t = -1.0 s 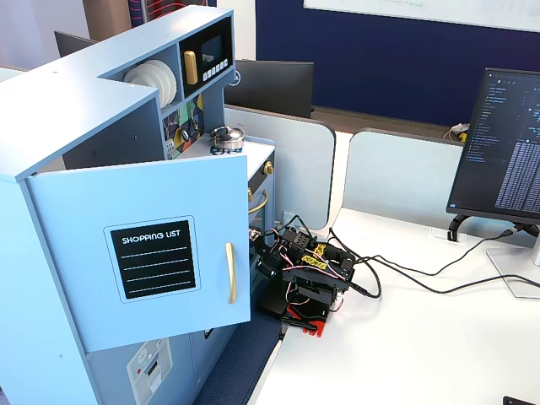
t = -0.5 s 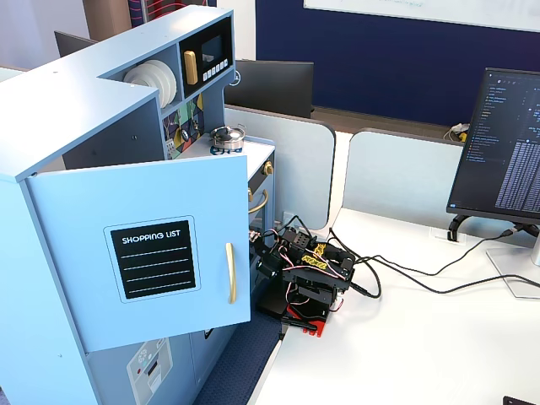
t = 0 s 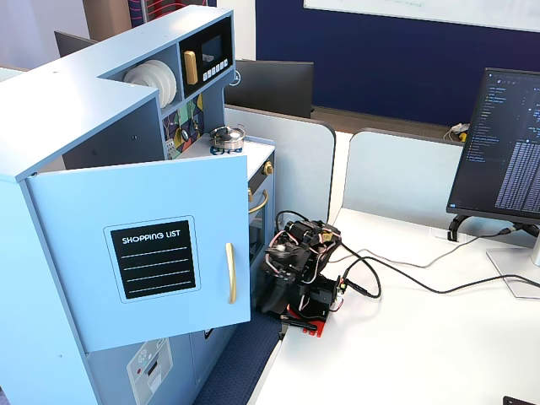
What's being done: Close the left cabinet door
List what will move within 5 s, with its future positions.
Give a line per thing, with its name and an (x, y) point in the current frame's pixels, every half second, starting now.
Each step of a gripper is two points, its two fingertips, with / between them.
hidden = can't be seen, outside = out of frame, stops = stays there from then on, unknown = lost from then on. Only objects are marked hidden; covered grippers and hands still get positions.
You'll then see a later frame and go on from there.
blue cabinet door with shopping list: (149, 251) (149, 250) (149, 250) (148, 249) (142, 240) (133, 231) (120, 223) (111, 219) stops
black robot gripper: (257, 308)/(266, 314) (273, 325)/(284, 331) (256, 341)/(268, 347) (239, 357)/(252, 364) (207, 330)/(219, 339) (181, 300)/(189, 309) (163, 271)/(168, 281) (154, 260)/(157, 270) (173, 254)/(175, 263) (207, 259)/(209, 265) (232, 274)/(234, 277)

